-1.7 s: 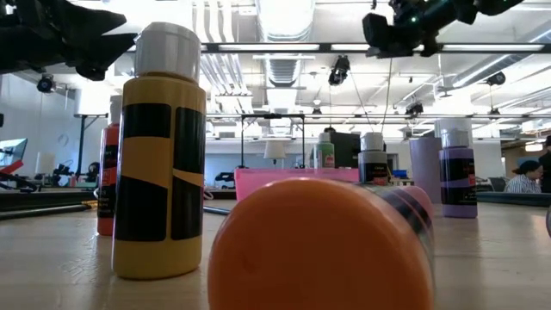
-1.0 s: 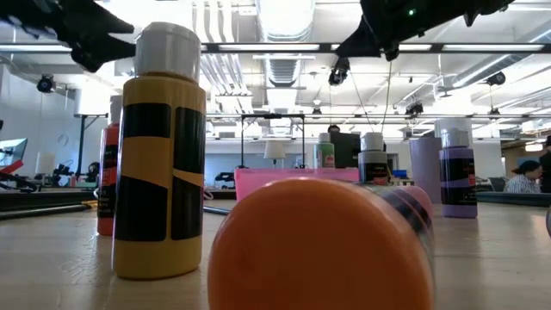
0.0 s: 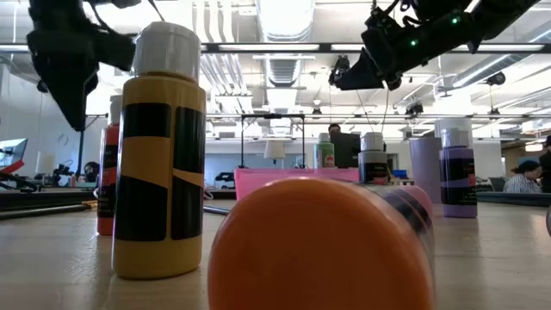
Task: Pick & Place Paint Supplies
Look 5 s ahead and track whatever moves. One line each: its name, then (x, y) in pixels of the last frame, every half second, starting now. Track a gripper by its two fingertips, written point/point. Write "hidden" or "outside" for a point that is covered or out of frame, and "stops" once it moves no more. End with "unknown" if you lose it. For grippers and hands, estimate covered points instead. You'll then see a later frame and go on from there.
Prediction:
thin black paintbrush: (47, 209) (47, 209) (47, 209) (47, 209) (47, 209) (47, 209) (47, 209) (51, 202) (106, 135) (175, 104) (243, 73)
robot's left gripper: (81, 128)/(76, 126) (72, 156)/(55, 156) (59, 179)/(44, 181) (58, 189)/(42, 192) (51, 204)/(37, 211) (48, 206)/(41, 210) (47, 208)/(46, 208) (61, 193)/(61, 193) (145, 120)/(146, 120) (234, 38)/(235, 37) (274, 41)/(274, 41)
robot's right gripper: (335, 84)/(339, 87) (336, 84)/(338, 86) (336, 85)/(338, 87) (336, 85)/(339, 87) (336, 86)/(339, 88) (337, 86)/(338, 87) (336, 86)/(339, 87) (337, 86)/(339, 87) (334, 79)/(336, 81) (326, 17)/(326, 23) outside/(324, 1)

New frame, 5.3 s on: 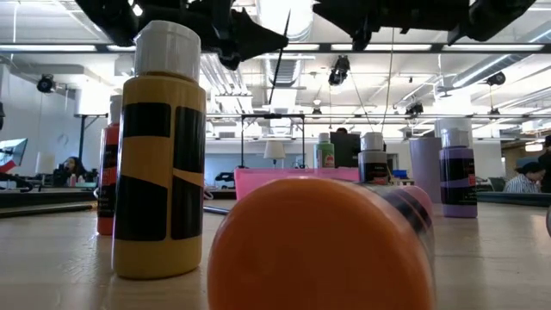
thin black paintbrush: (280, 57) (288, 56) (292, 62) (319, 73) (373, 80) (412, 83) (420, 105) (422, 129) (425, 152) (428, 163) (429, 163)
robot's left gripper: (289, 43)/(289, 43) (296, 45)/(296, 44) (295, 47)/(296, 47) (289, 66)/(293, 60) (278, 77)/(286, 75) stops
robot's right gripper: outside/(311, 8) (293, 2)/(294, 8) (294, 6)/(294, 6) (309, 30)/(309, 30) (377, 43)/(377, 43) (404, 43)/(404, 43) (407, 73)/(407, 73) (410, 94)/(410, 94) (419, 125)/(419, 125) (423, 136)/(423, 136) (418, 134)/(418, 134)

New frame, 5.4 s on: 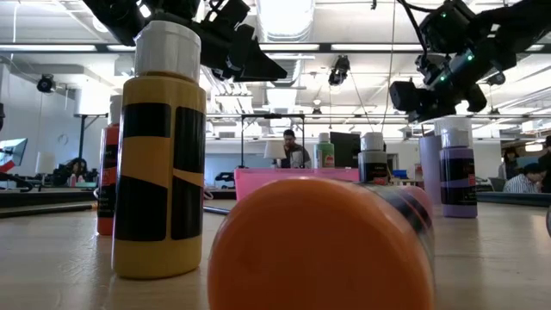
robot's left gripper: (278, 78)/(286, 75) (278, 78)/(286, 76) (277, 82)/(285, 79) (276, 83)/(284, 80) (276, 83)/(284, 81) (275, 85)/(283, 83) (275, 86)/(283, 85) (273, 91)/(281, 90) stops
robot's right gripper: (408, 121)/(417, 121) (390, 84)/(401, 85) (368, 27)/(372, 31) (397, 9)/(398, 13) (478, 66)/(475, 70) (543, 97)/(528, 98) outside outside outside outside outside

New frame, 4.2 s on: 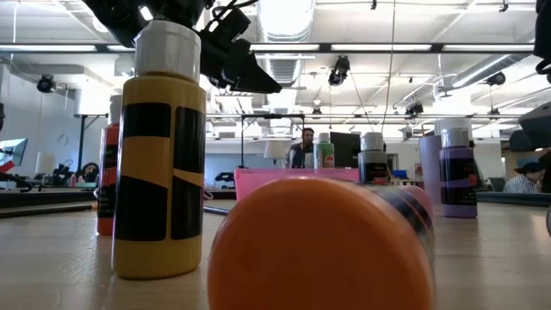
thin black paintbrush: hidden hidden hidden hidden (530, 215) (517, 195) (484, 160) (441, 110) (398, 59) (363, 26) (337, 20)
robot's left gripper: (273, 91)/(280, 90) (273, 91)/(280, 90) (273, 91)/(280, 90) (273, 91)/(280, 90) (273, 91)/(280, 90) (273, 91)/(280, 90) (273, 91)/(280, 90) (283, 72)/(285, 49) (271, 51)/(277, 13) (295, 30)/outside (291, 30)/outside
robot's right gripper: outside outside outside outside outside outside outside (487, 130)/(487, 130) (450, 100)/(450, 100) (385, 56)/(385, 56) (358, 34)/(358, 33)

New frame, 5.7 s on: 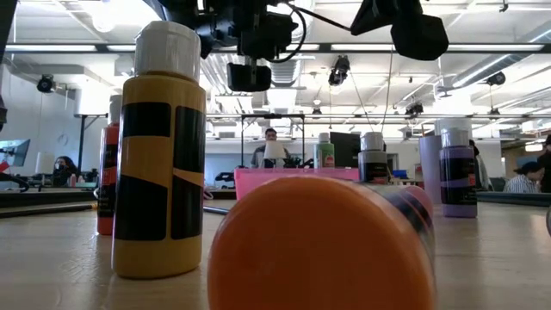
thin black paintbrush: (302, 11) (302, 17) (308, 14) (323, 17) (337, 31) (327, 36) (326, 41) (326, 41) (326, 42) (345, 51) (391, 72)
robot's left gripper: (293, 23)/outside (293, 13)/(293, 11) (293, 11)/(293, 9) (300, 22)/(300, 20) (332, 60)/(333, 59) (330, 61)/(330, 60) (328, 64)/(328, 64) (329, 63)/(329, 63) (329, 63)/(329, 62) (328, 66)/(328, 63) (320, 71)/(323, 61)
robot's right gripper: (354, 32)/(354, 32) (354, 35)/(354, 35) (359, 31)/(358, 16) (409, 53)/(414, 46) (388, 31)/(394, 38) outside/(390, 6) outside/(355, 4) outside outside outside (385, 35)/(385, 35)

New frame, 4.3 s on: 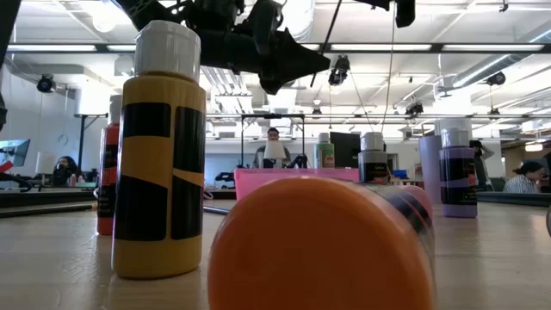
thin black paintbrush: (326, 42) (373, 64) (415, 73) (433, 85) (435, 104) (437, 123) (439, 142) (440, 155) (440, 162) stops
robot's left gripper: (328, 65)/(328, 63) (322, 70)/(324, 61) (320, 72)/(322, 63) (319, 73)/(322, 63) (319, 73)/(322, 63) (319, 73)/(322, 63) (320, 72)/(323, 59) (320, 72)/(323, 59) (319, 74)/(323, 59) stops
robot's right gripper: outside (363, 24)/(364, 24) (411, 33)/(411, 33) (430, 46)/(430, 46) (432, 69)/(432, 69) (432, 84)/(432, 84) (434, 113)/(434, 113) (433, 120)/(433, 120) (431, 126)/(433, 126) (420, 112)/(432, 110) (387, 42)/(395, 45)

